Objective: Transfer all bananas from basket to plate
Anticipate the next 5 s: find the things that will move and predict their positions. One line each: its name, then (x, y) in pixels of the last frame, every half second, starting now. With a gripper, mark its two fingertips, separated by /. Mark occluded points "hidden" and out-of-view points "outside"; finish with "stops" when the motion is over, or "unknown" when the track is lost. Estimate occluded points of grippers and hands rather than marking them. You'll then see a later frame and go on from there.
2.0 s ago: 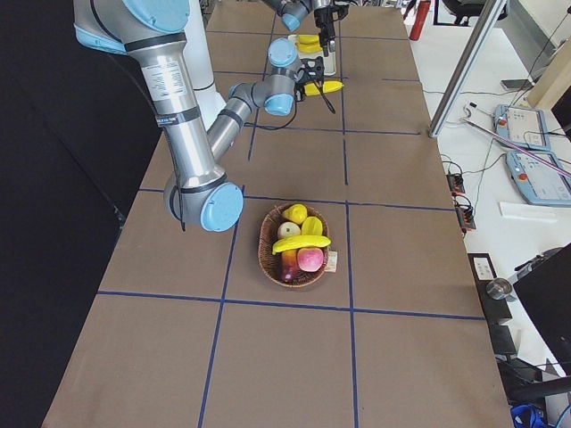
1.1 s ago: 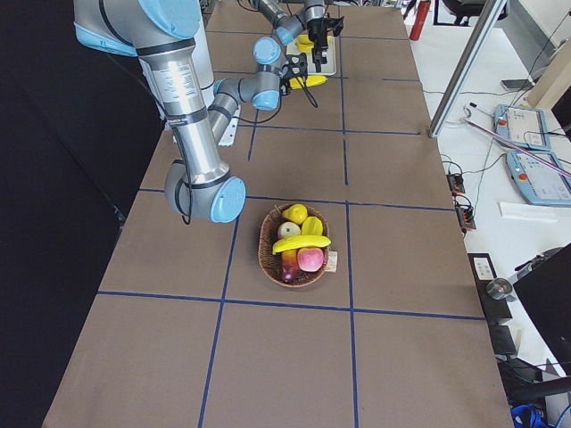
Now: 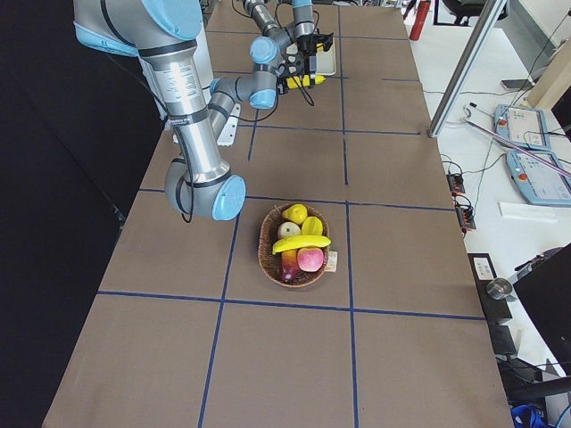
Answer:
yellow banana: (305, 81) (312, 71) (319, 60) (323, 52) (322, 53) stops
robot's left gripper: (311, 88)/(313, 86) (317, 85)/(318, 82) (333, 67)/(336, 66) (329, 55)/(331, 56) (326, 53)/(329, 55) (326, 52)/(329, 55) (327, 43)/(333, 48) (329, 33)/(336, 36) (330, 35)/(336, 37) (328, 38)/(334, 40) (326, 43)/(332, 46)
robot's right gripper: (286, 78)/(287, 87) (285, 68)/(286, 90) (292, 71)/(291, 93) (301, 81)/(298, 103) (304, 88)/(301, 108) (305, 89)/(303, 109) (307, 102)/(305, 122) (307, 138)/(310, 159) (298, 176)/(301, 200) (292, 220)/(293, 244) (287, 228)/(288, 252)

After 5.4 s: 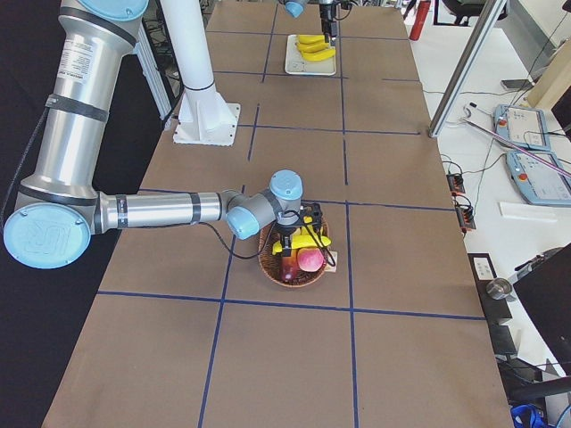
yellow banana: (301, 243) (306, 231) (311, 220) (319, 177) (329, 125) (329, 94) (321, 82) (318, 78) (318, 77) (320, 76) (322, 75)
robot's left gripper: (326, 43)/(332, 46) (326, 43)/(332, 46) (326, 42)/(331, 45) (326, 42)/(332, 45) (327, 49)/(335, 47) (322, 59)/(329, 53) (319, 70)/(325, 64) (315, 79)/(319, 73) (312, 82)/(317, 76) (314, 83)/(315, 81) (314, 83)/(316, 81)
robot's right gripper: (285, 231)/(286, 253) (288, 237)/(289, 246) (292, 216)/(292, 225) (310, 165)/(311, 175) (319, 114)/(319, 123) (306, 86)/(306, 95) (299, 76)/(299, 85) (297, 75)/(297, 84) (296, 76)/(296, 84) (296, 75)/(296, 84) (295, 67)/(295, 90)

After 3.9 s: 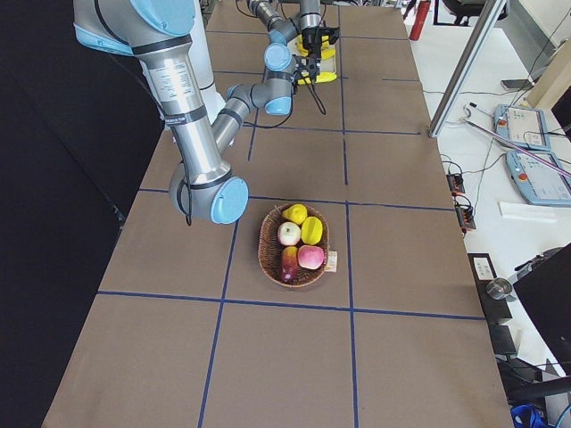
yellow banana: (318, 78) (320, 76) (322, 75) (324, 74) (322, 64) (320, 56) (317, 58) (315, 61) stops
robot's left gripper: (312, 81)/(317, 76) (313, 83)/(316, 81) (314, 83)/(316, 81) (323, 79)/(325, 78) (329, 60)/(331, 61) (320, 55)/(323, 58) (317, 58)/(319, 61) (315, 54)/(319, 63) (323, 40)/(326, 49) (339, 1)/(338, 11) outside
robot's right gripper: (296, 76)/(296, 84) (296, 75)/(296, 84) (295, 68)/(295, 89) (298, 70)/(298, 93) (312, 106)/(312, 129) (318, 156)/(323, 177) (325, 172)/(331, 193) (330, 179)/(335, 201) (341, 202)/(344, 225) (345, 234)/(348, 261) (335, 263)/(341, 295)

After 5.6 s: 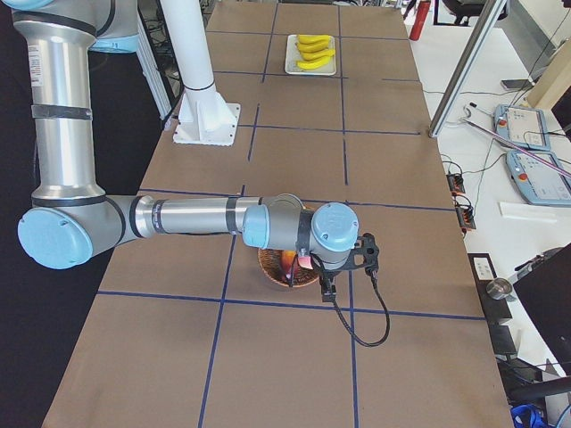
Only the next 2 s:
robot's right gripper: (323, 258)/(326, 291) (315, 267)/(317, 301) stops

